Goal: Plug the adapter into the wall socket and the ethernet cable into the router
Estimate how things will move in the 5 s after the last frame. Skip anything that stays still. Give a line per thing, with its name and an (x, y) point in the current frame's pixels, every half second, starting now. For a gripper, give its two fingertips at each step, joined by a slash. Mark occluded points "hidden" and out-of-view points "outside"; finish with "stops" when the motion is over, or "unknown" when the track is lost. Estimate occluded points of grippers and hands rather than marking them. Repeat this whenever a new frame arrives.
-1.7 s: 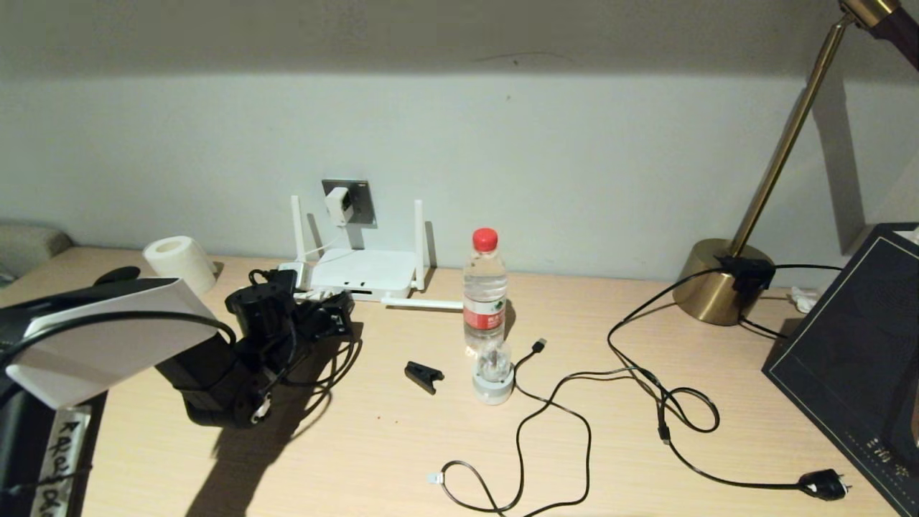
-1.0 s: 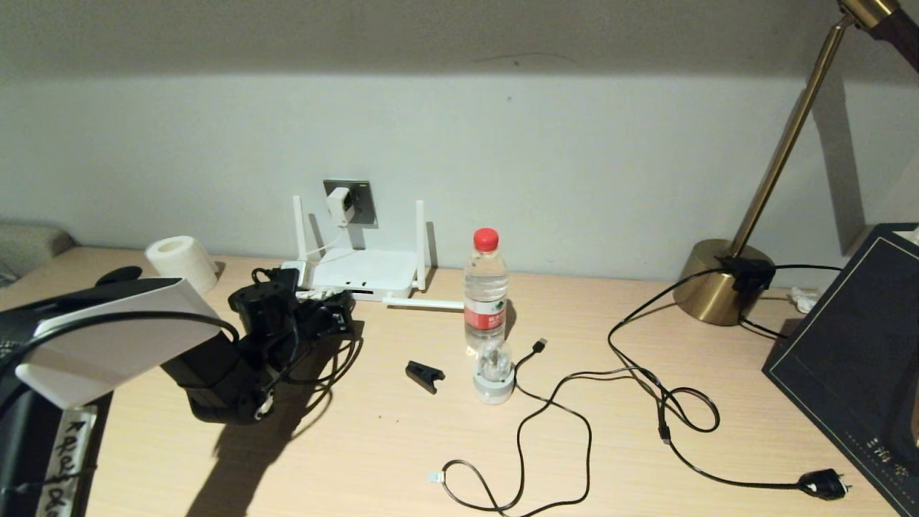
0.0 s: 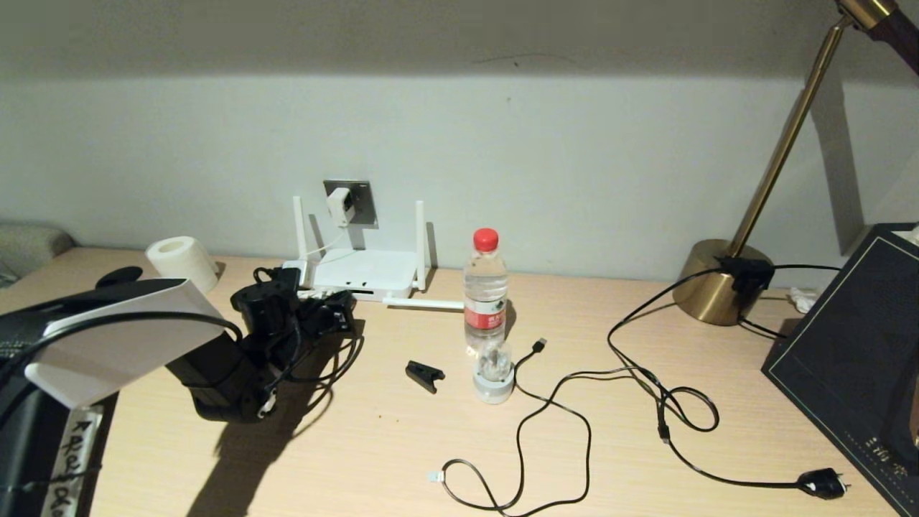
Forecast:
robot's left gripper: (351, 292)/(353, 292) (352, 292)/(354, 292) (352, 293)/(354, 293) (353, 294)/(355, 294) (354, 291)/(356, 291) (348, 289)/(367, 291) (340, 288)/(375, 290) (337, 285)/(380, 288) (338, 243)/(378, 247) (237, 125)/(239, 125) (123, 505)/(125, 506)

